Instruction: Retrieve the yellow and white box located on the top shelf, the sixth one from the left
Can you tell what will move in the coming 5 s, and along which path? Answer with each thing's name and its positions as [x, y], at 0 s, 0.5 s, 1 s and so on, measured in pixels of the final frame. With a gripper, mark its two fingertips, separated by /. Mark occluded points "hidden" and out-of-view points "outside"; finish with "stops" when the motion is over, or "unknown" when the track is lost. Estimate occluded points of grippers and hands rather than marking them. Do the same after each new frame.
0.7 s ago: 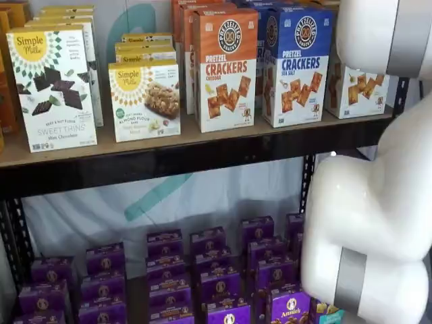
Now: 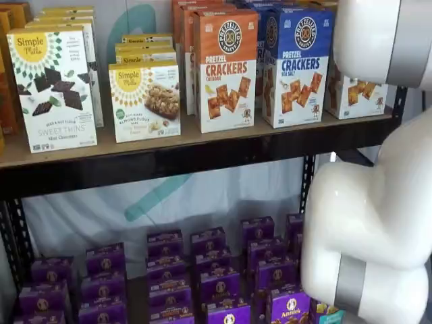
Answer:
robot gripper: [354, 59]/[416, 55] [353, 54]/[413, 50] [352, 50]/[411, 46] [353, 45]/[409, 41] [351, 42]/[406, 38] [349, 40]/[403, 37] [348, 39]/[401, 36] [347, 38]/[399, 35] stops

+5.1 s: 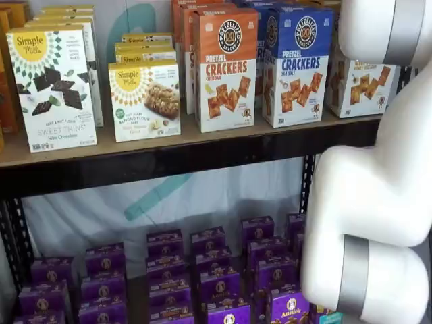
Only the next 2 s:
yellow and white pretzel cracker box: [365, 61] [369, 60] [375, 61] [380, 70] [377, 85]
robot gripper: [350, 37]/[398, 34] [354, 36]/[403, 33] [359, 37]/[410, 34] [364, 45]/[417, 42] [360, 58]/[416, 55]

